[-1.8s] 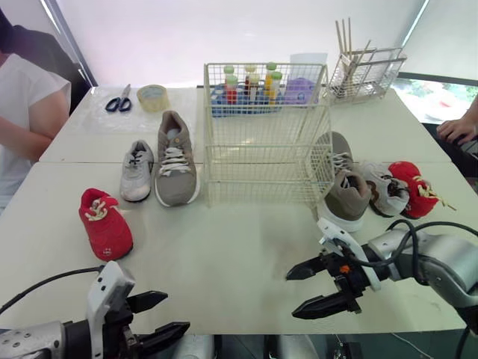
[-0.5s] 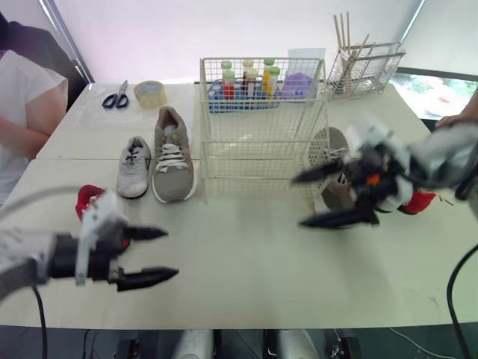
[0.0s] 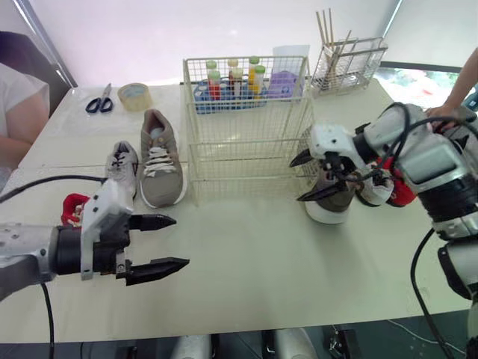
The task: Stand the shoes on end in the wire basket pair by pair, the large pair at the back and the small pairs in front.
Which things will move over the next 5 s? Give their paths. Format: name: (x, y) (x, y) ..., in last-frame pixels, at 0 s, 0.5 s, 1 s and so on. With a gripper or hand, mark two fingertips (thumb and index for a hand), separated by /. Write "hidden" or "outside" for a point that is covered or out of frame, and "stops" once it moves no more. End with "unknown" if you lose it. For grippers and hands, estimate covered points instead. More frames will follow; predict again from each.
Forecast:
cream wire basket: (250, 129) (245, 136) (240, 143) (237, 144) (235, 145) (235, 146) (242, 146) (238, 147) (232, 147) stops
large grey sneaker: (326, 174) (325, 173) (324, 173) (323, 173) (324, 173) (325, 173) (331, 175) (327, 174) (321, 173) (319, 172) (332, 146)
small white shoe: (369, 179) (368, 179) (366, 179) (366, 178) (366, 178) (366, 178) (371, 181) (366, 180) (360, 178) stops
left gripper: (177, 222)/(190, 260) (182, 228)/(196, 264) (187, 234)/(202, 268) (190, 232)/(206, 266) (193, 231)/(209, 264) (211, 232)/(224, 269) (209, 242)/(225, 275) (212, 237)/(227, 268) (217, 230)/(230, 260) (217, 232)/(231, 262) (219, 228)/(233, 258)
right gripper: (288, 166)/(296, 200) (283, 181)/(285, 204) (277, 197)/(274, 209) (270, 198)/(266, 207) (262, 174)/(262, 205) (328, 152)/(325, 186) (346, 162)/(333, 188) (353, 175)/(329, 188) (357, 184)/(325, 186) (343, 181)/(318, 181) (357, 155)/(346, 158)
hand on the left: (442, 131)/(432, 130) (441, 131)/(430, 130) (440, 132)/(429, 130) (438, 132)/(428, 131) (438, 132)/(427, 131) outside (451, 138)/(441, 136) (444, 137)/(434, 135) (436, 136)/(426, 133) (435, 136)/(425, 133) (433, 134)/(422, 131)
hand on the right: outside outside (468, 168)/(465, 186) (472, 172)/(466, 189) (474, 175)/(469, 190) (474, 176)/(467, 190) outside outside (455, 179)/(462, 190) stops

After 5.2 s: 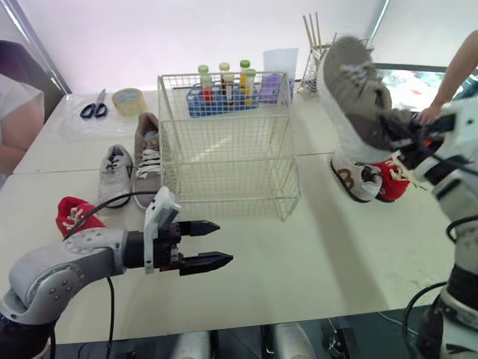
large grey sneaker: (357, 99) (317, 58) (265, 117) (255, 212) (245, 234) (248, 226) (247, 221) (245, 206) (243, 160) (240, 114) (235, 112)
left gripper: (220, 227)/(234, 257) (188, 223)/(200, 245) (123, 231)/(131, 248) (134, 177)/(128, 204) (196, 218)/(176, 259) (203, 212)/(191, 252) (207, 217)/(203, 251) (209, 219)/(213, 241) (215, 192)/(222, 207) (221, 165)/(230, 173) (219, 164)/(227, 172)
right gripper: (391, 113)/(378, 116) (381, 46)/(373, 60) (348, 75)/(343, 98) (315, 163)/(324, 179) (298, 169)/(308, 185) (301, 169)/(311, 185) (304, 144)/(322, 178) (306, 108)/(332, 162) (299, 109)/(309, 138) (293, 109)/(286, 114) (283, 112)/(277, 122)

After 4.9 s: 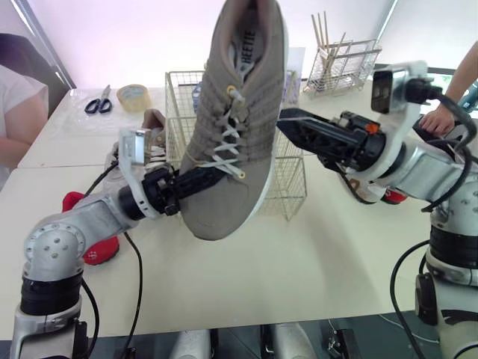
large grey sneaker: (235, 112) (236, 112) (246, 121) (256, 102) (282, 19) (257, 35) (249, 68) (245, 87) (247, 88) stops
large grey sneaker: (158, 159) (156, 159) (158, 159) (156, 159) (151, 160) stops
small white shoe: (120, 173) (118, 173) (119, 173) (118, 173) (114, 174) stops
left gripper: (220, 164)/(228, 172) (216, 164)/(224, 172) (223, 172)/(232, 180) (215, 170)/(225, 182) (177, 155)/(194, 179) (160, 161)/(178, 182) (159, 160)/(177, 179) (159, 156)/(177, 174) (156, 148)/(170, 162) (144, 137)/(150, 142) (146, 140)/(151, 144)
right gripper: (281, 111)/(276, 123) (291, 113)/(285, 114) (281, 111)/(271, 115) (289, 88)/(279, 91) (320, 0)/(310, 0) (287, 4)/(278, 7) (282, 25)/(271, 44) (298, 23)/(283, 54) (312, 48)/(302, 87) (271, 164)/(289, 215) (267, 182)/(286, 235)
hand on the left: (438, 135)/(427, 132) (436, 134)/(426, 132) (437, 135)/(426, 132) (435, 133)/(425, 131) (432, 130)/(421, 128) outside outside (437, 124)/(427, 125) outside outside (429, 126)/(417, 125)

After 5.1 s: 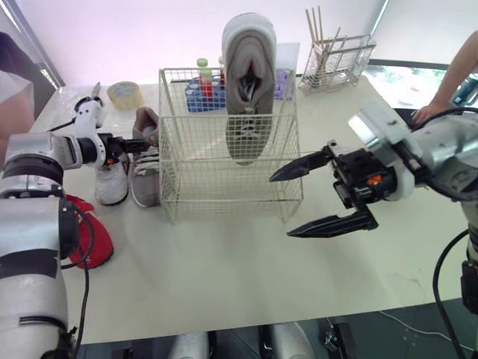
cream wire basket: (230, 145) (235, 144) (236, 144) (240, 145) (241, 145) (240, 145) (239, 145) (239, 145) (240, 146) (238, 146) (233, 146)
large grey sneaker: (249, 88) (255, 88) (257, 88) (262, 89) (263, 90) (263, 90) (262, 90) (263, 90) (265, 91) (262, 92) (255, 94)
large grey sneaker: (150, 158) (155, 156) (115, 86) (151, 33) (187, 29) (190, 49) (193, 69) (195, 86) (198, 92) (196, 93) (190, 95)
small white shoe: (112, 173) (117, 171) (119, 169) (123, 168) (125, 168) (123, 168) (122, 169) (122, 169) (124, 169) (123, 170) (119, 173)
left gripper: (146, 141)/(152, 146) (155, 147)/(160, 152) (109, 82)/(114, 90) (134, 23)/(150, 30) (163, 17)/(189, 24) (162, 45)/(193, 55) (162, 73)/(198, 85) (148, 95)/(188, 109) (184, 148)/(217, 171) (220, 191)/(244, 224) (229, 212)/(249, 250)
right gripper: (268, 180)/(286, 234) (268, 171)/(286, 227) (278, 142)/(287, 195) (295, 120)/(297, 168) (305, 115)/(303, 157) (308, 118)/(304, 156) (310, 121)/(305, 155) (304, 116)/(297, 145) (347, 124)/(328, 137) (378, 150)/(352, 152) (379, 180)/(351, 179)
hand on the left: (429, 126)/(417, 125) (433, 126)/(422, 125) outside outside outside outside outside outside (438, 135)/(428, 133) (435, 134)/(425, 132) (430, 133)/(419, 131)

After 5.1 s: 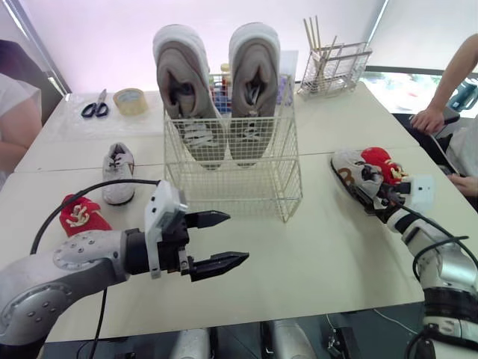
small white shoe: (358, 176) (352, 144) (345, 112) (324, 111) (262, 210) (256, 201) (240, 153) (233, 119) (247, 120) (253, 112) (259, 103)
left gripper: (231, 216)/(250, 255) (201, 196)/(217, 226) (172, 175)/(183, 197) (160, 161)/(164, 177) (209, 175)/(202, 200) (225, 196)/(226, 231) (211, 172)/(216, 190) (204, 154)/(213, 159) (215, 151)/(227, 159) (214, 153)/(226, 165) (212, 155)/(226, 171)
right gripper: (379, 186)/(351, 185) (379, 151)/(358, 156) (379, 116)/(365, 128) (361, 103)/(359, 122) (287, 162)/(306, 190) (285, 156)/(302, 178) (320, 105)/(323, 116) (332, 75)/(328, 72) (292, 98)/(294, 77) (285, 90)/(281, 79) (279, 82)/(268, 80)

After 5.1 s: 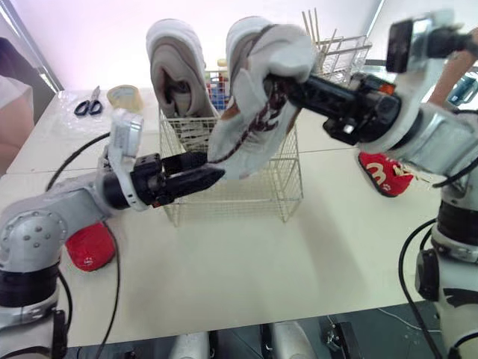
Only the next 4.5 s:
cream wire basket: (230, 146) (230, 146) (230, 145) (234, 145) (237, 145) (240, 145) (235, 145) (235, 145) (238, 145) (242, 145)
large grey sneaker: (252, 91) (252, 90) (253, 90) (257, 89) (262, 89) (267, 88) (259, 88) (258, 88) (263, 89) (267, 89)
large grey sneaker: (184, 92) (183, 91) (184, 91) (188, 90) (192, 89) (196, 88) (190, 90) (189, 90) (193, 89) (197, 89)
small white shoe: (260, 102) (279, 103) (272, 132) (270, 140) (271, 144) (272, 147) (266, 147) (265, 147) (269, 147) (273, 147)
small white shoe: (114, 174) (113, 174) (114, 173) (116, 172) (119, 170) (122, 169) (116, 171) (118, 166) (147, 105) (176, 43)
left gripper: (211, 156)/(226, 172) (186, 174)/(203, 203) (179, 175)/(197, 204) (152, 169)/(168, 189) (119, 161)/(132, 172) (87, 153)/(96, 156) (115, 160)/(120, 164) (109, 157)/(112, 161) (131, 86)/(138, 91) (153, 15)/(164, 21)
right gripper: (278, 81)/(266, 81) (295, 86)/(289, 92) (280, 103)/(274, 124) (265, 125)/(266, 157) (251, 149)/(261, 191) (237, 173)/(255, 225) (249, 171)/(264, 223) (250, 160)/(262, 213) (271, 150)/(279, 193) (293, 139)/(295, 173)

